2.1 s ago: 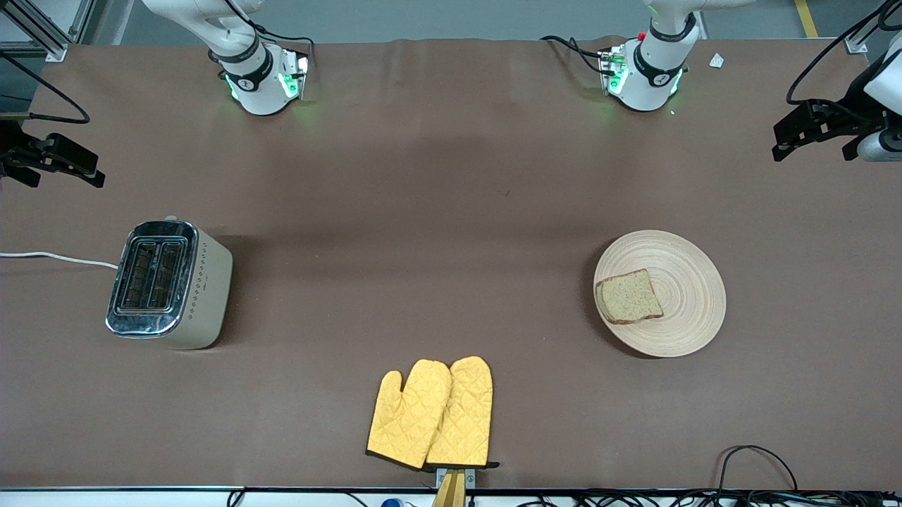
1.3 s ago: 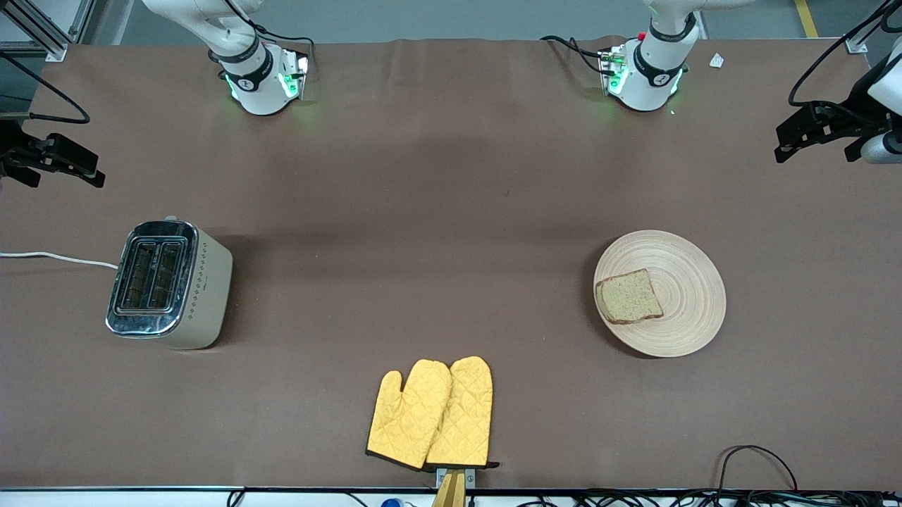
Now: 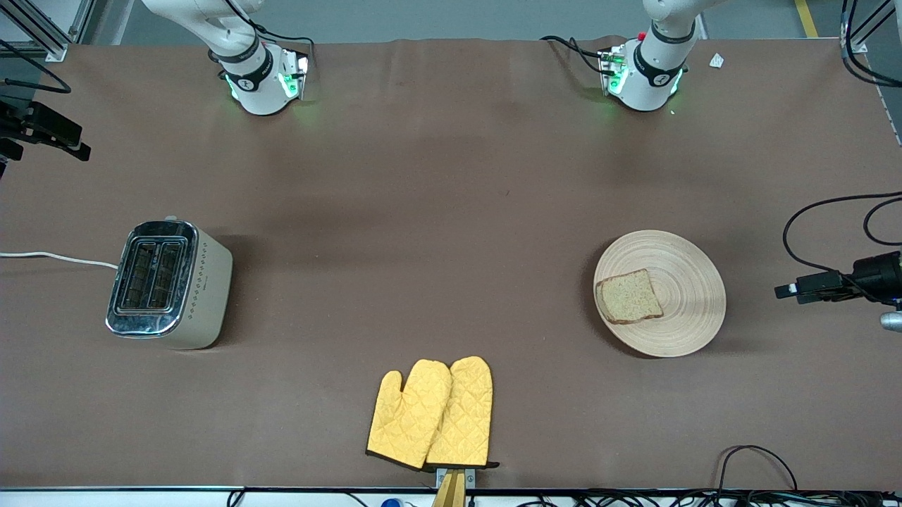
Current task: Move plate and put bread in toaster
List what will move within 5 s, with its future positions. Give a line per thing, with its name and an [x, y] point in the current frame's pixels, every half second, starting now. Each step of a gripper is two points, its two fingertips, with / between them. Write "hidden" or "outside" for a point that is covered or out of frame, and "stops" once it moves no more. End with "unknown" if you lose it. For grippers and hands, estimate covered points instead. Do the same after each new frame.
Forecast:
round wooden plate: [660, 293] [660, 293] [660, 293] [660, 293] [656, 292] [632, 284] [605, 277] [522, 278] [442, 277] [406, 275] [397, 275]
slice of bread: [630, 297] [630, 297] [630, 297] [630, 297] [626, 295] [601, 284] [572, 274] [490, 275] [412, 275] [378, 275] [371, 275]
robot's left gripper: [778, 294]/[798, 299] [759, 296]/[773, 309] [732, 298]/[742, 312] [715, 296]/[722, 308] [710, 299]/[712, 303] [707, 297]/[707, 299] [660, 292]/[661, 294] [567, 299]/[568, 300] [489, 290]/[490, 292] [447, 285]/[449, 286] [459, 304]/[473, 312]
robot's right gripper: [23, 154]/[86, 155] [32, 155]/[95, 155] [31, 153]/[93, 153] [33, 152]/[95, 152] [37, 152]/[99, 152] [44, 150]/[104, 150] [50, 155]/[110, 154] [108, 208]/[159, 205] [191, 270]/[235, 265] [251, 289]/[290, 287] [300, 285]/[337, 284]

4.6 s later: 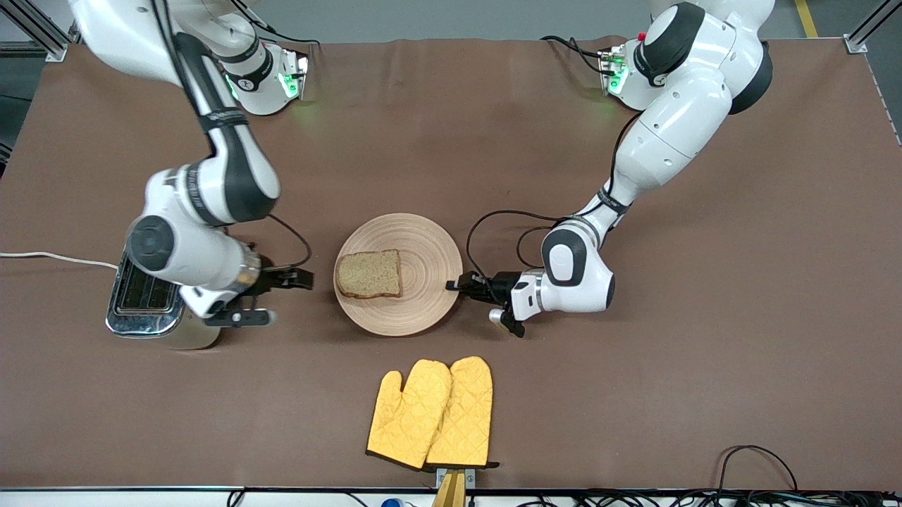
slice of bread: [371, 275] [371, 275] [371, 275] [371, 275] [371, 275] [371, 275] [371, 275] [336, 267] hidden hidden hidden
robot's left gripper: [445, 285]/[449, 287] [471, 313]/[487, 322] [527, 324]/[554, 328] [611, 313]/[650, 316] [692, 269]/[744, 268] [799, 179]/[861, 170] [802, 162]/[864, 153] [795, 162]/[857, 155] [808, 157]/[873, 153] [804, 159]/[869, 155] [798, 168]/[862, 164]
robot's right gripper: [271, 287]/[310, 286] [303, 283]/[339, 281] [322, 273]/[356, 271] [327, 275]/[348, 274] [329, 275]/[346, 274] [333, 275]/[345, 274] [342, 272]/[343, 272] [317, 263]/[318, 263] [227, 247]/[229, 247] [129, 253]/[131, 254] [103, 251]/[104, 251]

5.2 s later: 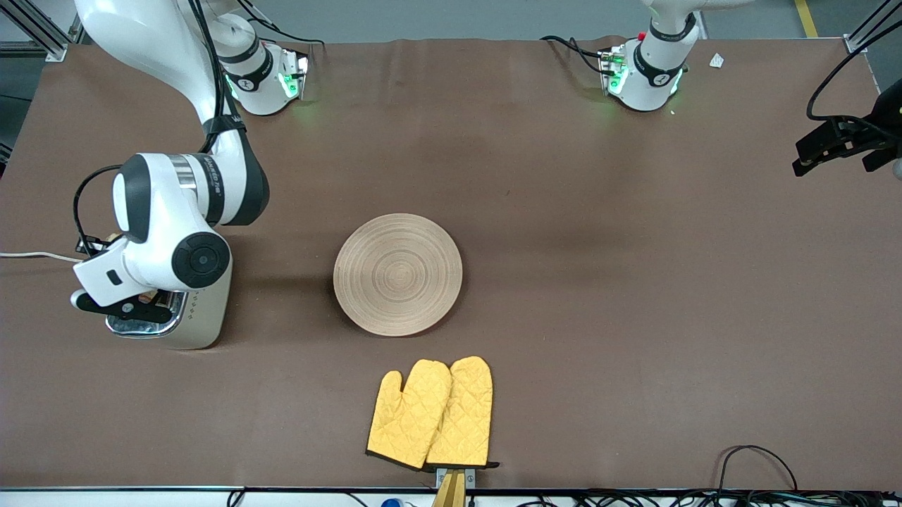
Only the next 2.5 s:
robot's right gripper: [104, 253]/[106, 253] [112, 253]/[114, 253] [129, 266]/[136, 267] [135, 271]/[179, 282] [119, 244]/[174, 263] [38, 211]/[101, 222]

